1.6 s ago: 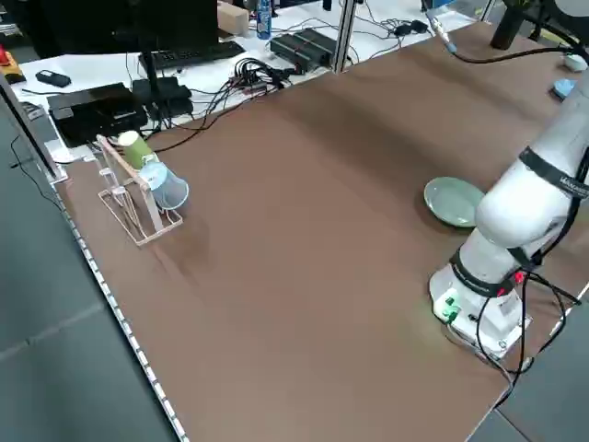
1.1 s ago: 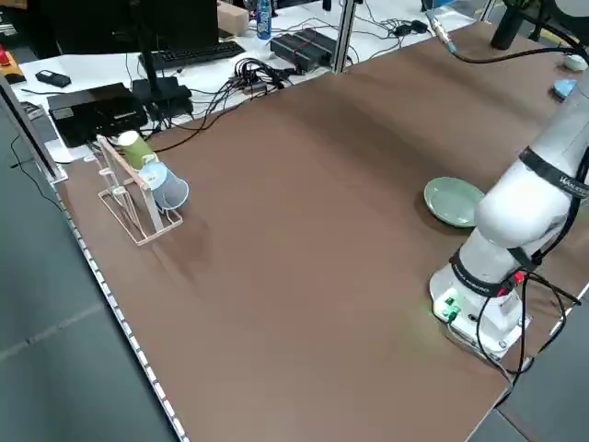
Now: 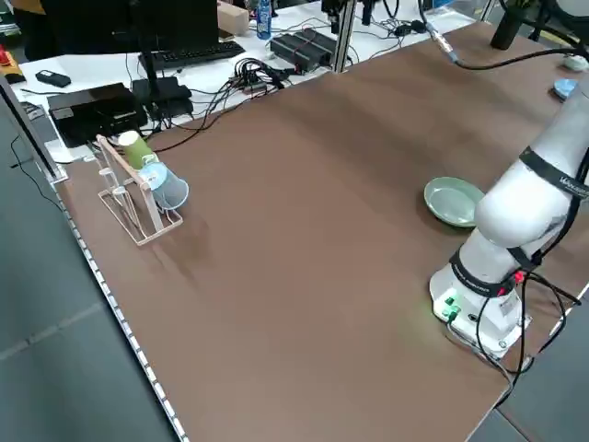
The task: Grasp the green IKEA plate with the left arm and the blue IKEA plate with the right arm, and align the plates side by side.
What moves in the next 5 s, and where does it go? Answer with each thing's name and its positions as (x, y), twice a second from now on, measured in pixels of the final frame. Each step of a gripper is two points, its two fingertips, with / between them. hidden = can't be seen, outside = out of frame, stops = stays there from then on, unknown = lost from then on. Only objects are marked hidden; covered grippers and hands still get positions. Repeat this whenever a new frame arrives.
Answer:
green plate: (456, 202) (456, 202) (456, 202) (456, 202) (456, 202) (456, 202) (455, 200) (454, 197) (454, 195) (450, 184) (445, 171)
blue plate: (578, 91) (578, 91) (578, 91) (578, 91) (565, 90) (553, 89) (538, 90) (523, 92) (508, 94) (498, 96) (488, 98)
left gripper: (335, 30)/(366, 24) (371, 71)/(400, 64) (407, 111)/(434, 104) (444, 151)/(467, 144) (444, 169)/(467, 162) (444, 188)/(467, 180) (440, 189)/(463, 182) (435, 187)/(458, 179) (429, 184)/(453, 177) (424, 176)/(447, 168) (420, 167)/(442, 158)
right gripper: outside outside outside (563, 86)/(573, 94) (550, 84)/(560, 93) (536, 83)/(547, 92) (521, 84)/(530, 94) (504, 86)/(514, 95) (487, 88)/(497, 97) (477, 90)/(487, 100) (469, 92)/(478, 103)

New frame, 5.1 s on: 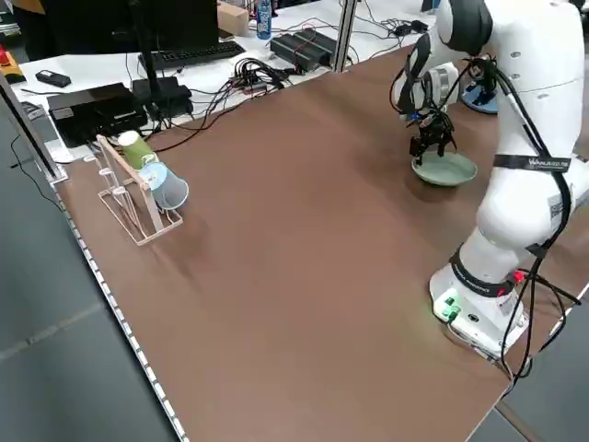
green plate: (445, 168) (441, 159) (438, 150) (433, 143) (429, 137) (431, 132) (432, 127) (434, 124) stops
blue plate: (486, 99) (478, 102) (471, 105) stops
left gripper: (419, 165)/(441, 156) (415, 156)/(436, 149) (411, 148)/(431, 141) (407, 141)/(425, 135) (403, 136)/(421, 129) (405, 132)/(423, 125) (407, 128)/(425, 121) (409, 125)/(426, 117) (413, 124)/(427, 115) (416, 123)/(429, 114) (418, 122)/(431, 113)
right gripper: (467, 92)/(477, 103) (459, 94)/(467, 106) (451, 96)/(457, 110) (448, 95)/(454, 109) (446, 94)/(453, 107) (446, 94)/(453, 106) (446, 93)/(453, 106) (451, 90)/(458, 103) (475, 76)/(483, 87) (496, 55)/(507, 65) outside

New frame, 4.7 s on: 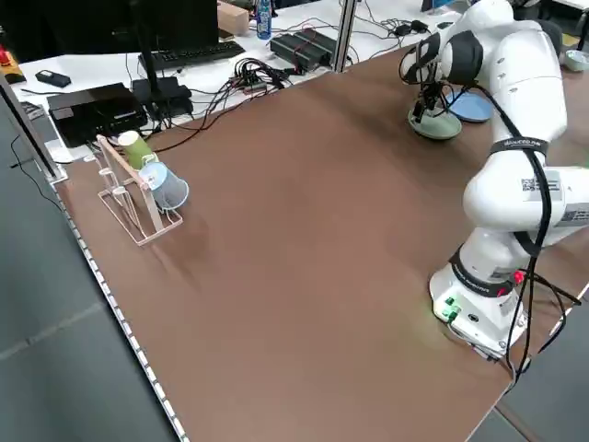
left gripper: (417, 122)/(430, 113) (419, 122)/(431, 113) (421, 122)/(432, 113) (423, 122)/(434, 112) (425, 122)/(435, 112) (427, 121)/(437, 112) (428, 121)/(439, 111) (430, 121)/(441, 111) (428, 111)/(440, 101) (424, 95)/(438, 84) (407, 67)/(422, 57)

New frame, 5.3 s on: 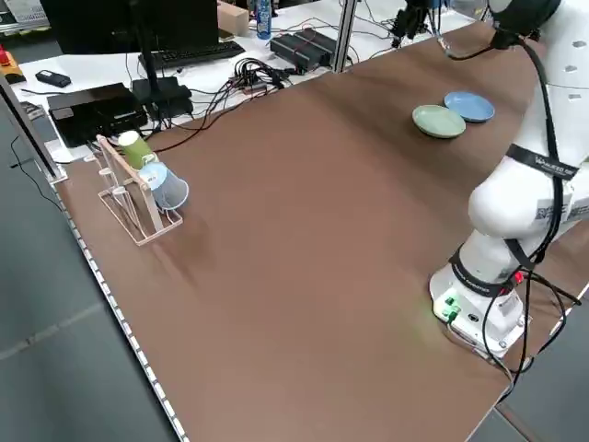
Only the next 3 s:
left gripper: (394, 48)/(410, 39) (371, 35)/(392, 26) (352, 24)/(376, 16) (343, 17)/(371, 10) (338, 15)/(368, 9) (336, 16)/(365, 9) (334, 16)/(363, 10)

